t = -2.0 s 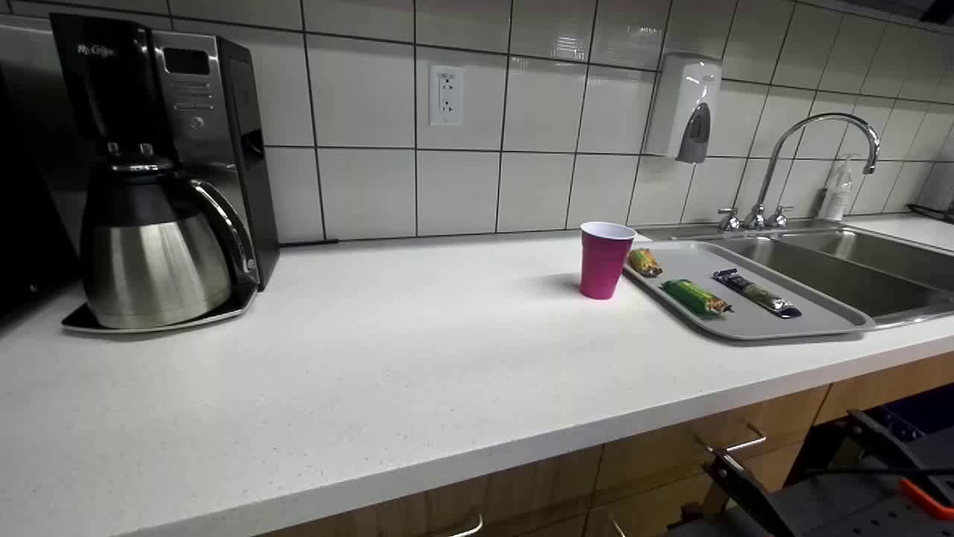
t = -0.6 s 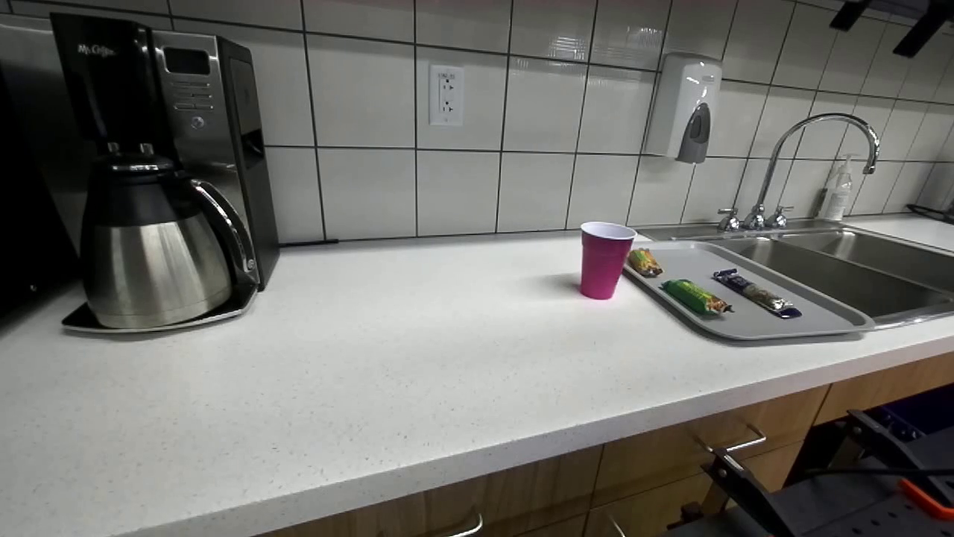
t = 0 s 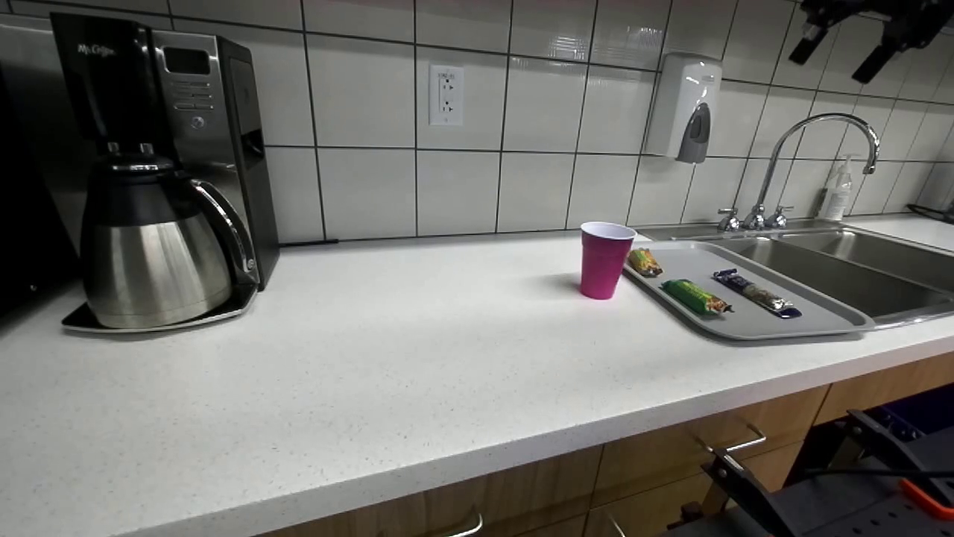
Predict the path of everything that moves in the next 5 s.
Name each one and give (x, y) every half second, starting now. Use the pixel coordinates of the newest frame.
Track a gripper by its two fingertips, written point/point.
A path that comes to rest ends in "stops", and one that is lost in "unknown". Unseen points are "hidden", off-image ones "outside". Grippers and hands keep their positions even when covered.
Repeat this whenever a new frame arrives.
gripper: (855, 79)/(798, 65) (836, 111)/(778, 101) (817, 146)/(761, 139) (787, 166)/(732, 162) (759, 179)/(704, 174) (745, 193)/(691, 190) (728, 211)/(676, 208) (713, 227)/(663, 224) (699, 234)/(651, 233) (686, 239)/(639, 237) (685, 239)/(639, 237)

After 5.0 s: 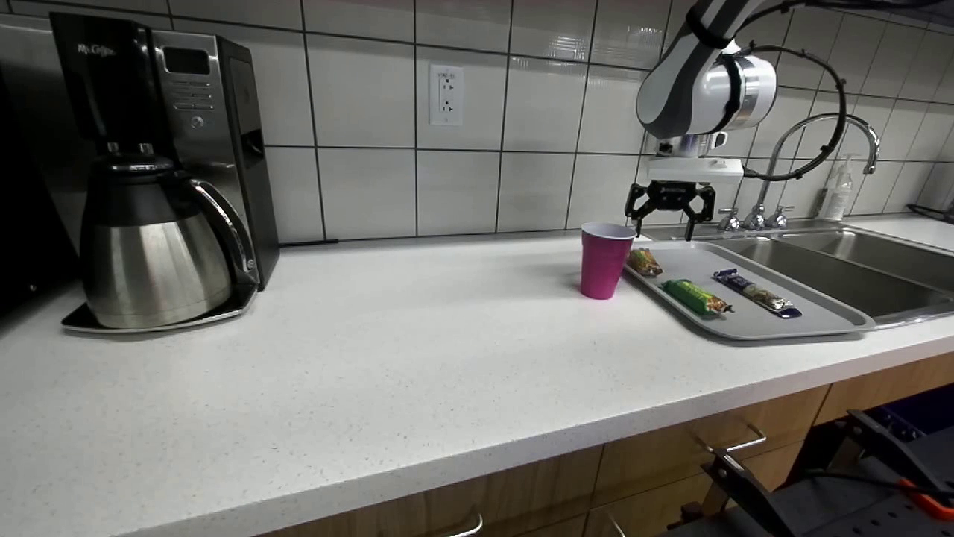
yellow snack bar: (644, 263) (644, 263) (644, 263) (644, 263) (644, 263) (644, 263) (648, 263) (649, 263) (647, 252) (635, 243) (618, 241)
gripper: (685, 239)/(639, 237) (685, 239)/(639, 238) (685, 248)/(639, 247) (684, 250)/(639, 249) (678, 252)/(634, 252) (674, 257)/(631, 255) (661, 262)/(638, 261) (659, 262)/(640, 261) (657, 252)/(638, 251) (644, 243)/(625, 241) (621, 237)/(603, 235)

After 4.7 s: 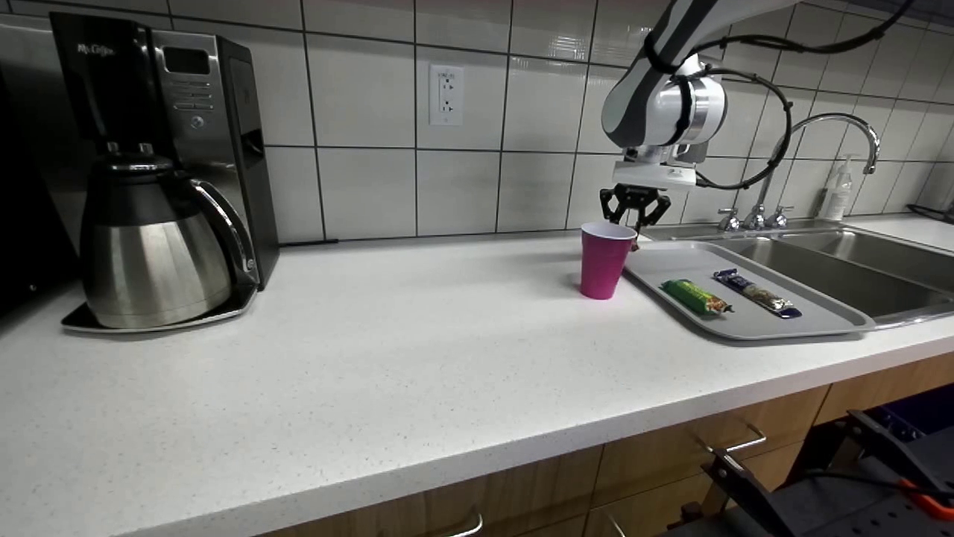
yellow snack bar: (628, 239) (609, 243) (590, 247) (575, 251) stops
gripper: (633, 239)/(615, 237) (610, 237)/(593, 235) (587, 248)/(571, 246) (586, 251)/(564, 250) (597, 245)/(561, 242) (598, 239)/(562, 235) (606, 228)/(570, 224) (626, 229)/(588, 224) (642, 227)/(602, 222) (662, 232)/(619, 228) (682, 234)/(639, 230)

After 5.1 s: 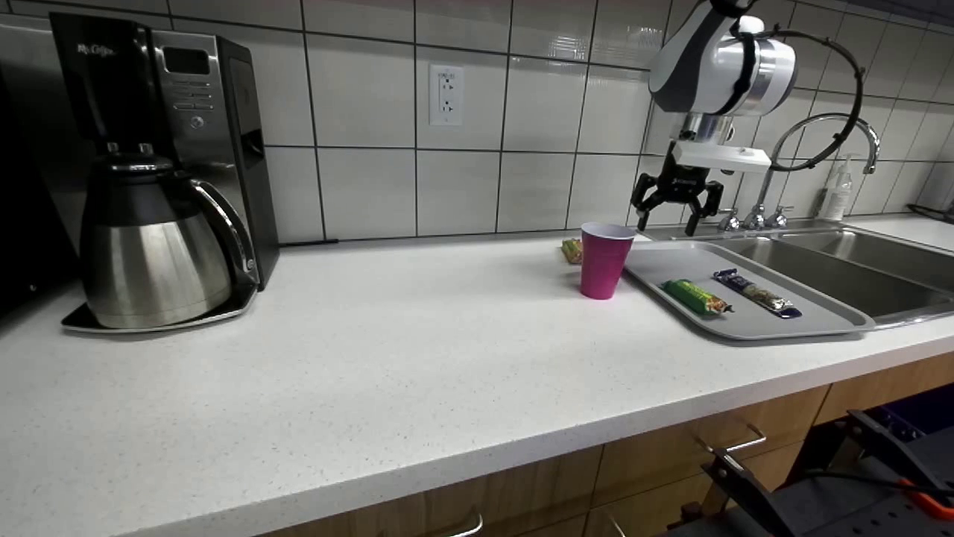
gripper: (687, 234)/(643, 231) (695, 243)/(652, 241) (704, 252)/(660, 250) (718, 254)/(673, 253) (722, 258)/(676, 260) (724, 264)/(676, 267) (731, 278)/(683, 282) (732, 288)/(683, 291) (731, 292)/(683, 296) (716, 300)/(691, 302) (712, 297)/(692, 298)

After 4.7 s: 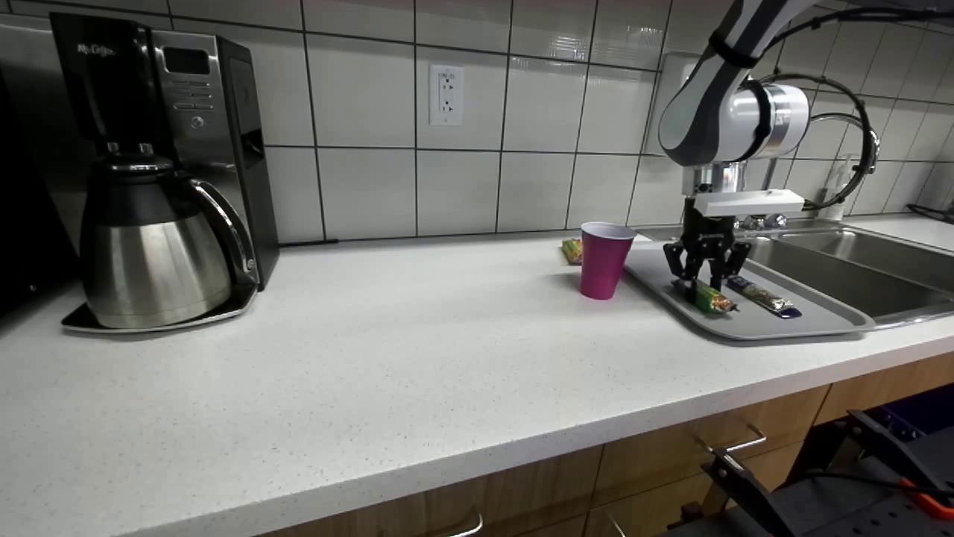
green snack bar: (705, 295) (697, 280) (689, 265) (677, 240) (657, 217) (644, 199) (622, 197) (605, 208) (588, 219) (572, 231) (564, 246)
gripper: (713, 299)/(693, 301) (710, 292)/(690, 294) (700, 270)/(680, 271) (685, 243)/(666, 244) (663, 219)/(644, 220) (654, 202)/(635, 203) (628, 201)/(609, 202) (598, 198)/(580, 198) (582, 210)/(565, 211) (577, 236)/(561, 238) (556, 239)/(541, 243)

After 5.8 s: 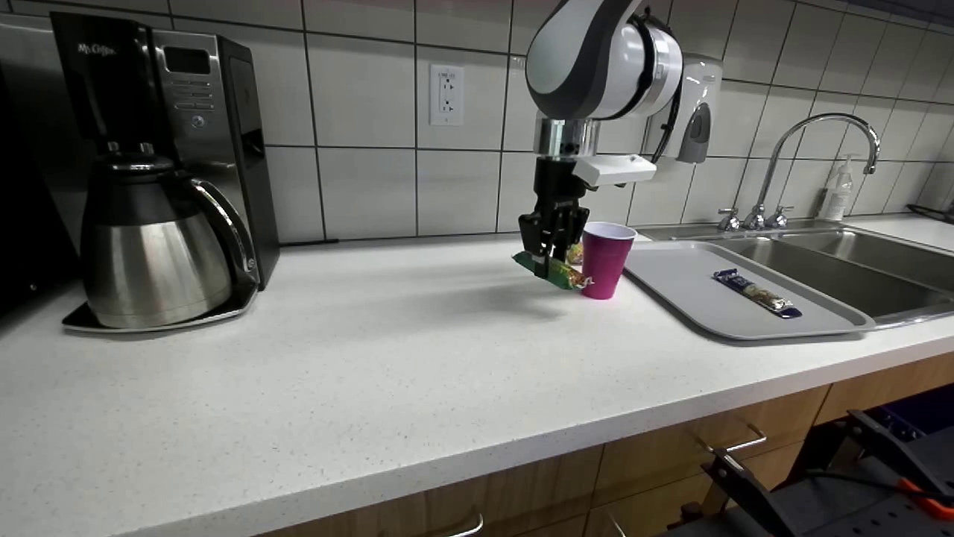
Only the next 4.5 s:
green snack bar: (552, 270) (547, 286) (542, 300) stops
gripper: (555, 271)/(542, 277) (552, 289)/(539, 296) (546, 299)/(533, 307) (547, 295)/(527, 308) (543, 276)/(515, 293) (535, 253)/(506, 268) (538, 229)/(508, 242) (550, 204)/(519, 216) (572, 188)/(538, 198) (602, 195)/(567, 203)

